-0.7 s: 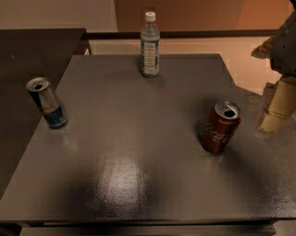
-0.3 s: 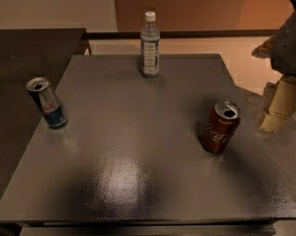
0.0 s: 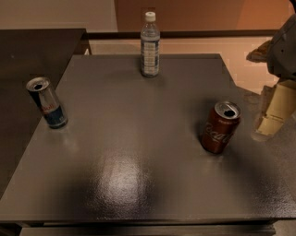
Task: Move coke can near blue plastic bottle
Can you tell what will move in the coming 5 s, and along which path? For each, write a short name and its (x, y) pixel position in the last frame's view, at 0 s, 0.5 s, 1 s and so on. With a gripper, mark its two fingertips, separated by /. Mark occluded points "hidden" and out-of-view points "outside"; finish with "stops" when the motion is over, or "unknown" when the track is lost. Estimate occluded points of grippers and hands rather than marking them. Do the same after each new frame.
red coke can: (220, 128) (220, 128) (220, 128) (220, 128) (218, 130) (207, 117) (194, 100) (186, 88) (178, 75) (170, 71) (165, 69)
robot gripper: (258, 138)/(247, 58) (249, 150)/(236, 72) (239, 155)/(226, 85) (227, 151)/(218, 97) (216, 137)/(211, 108) (204, 123)/(202, 95) (189, 104)/(193, 77) (179, 89)/(184, 67) (169, 75)/(175, 56) (161, 71)/(168, 53) (156, 68)/(163, 51)

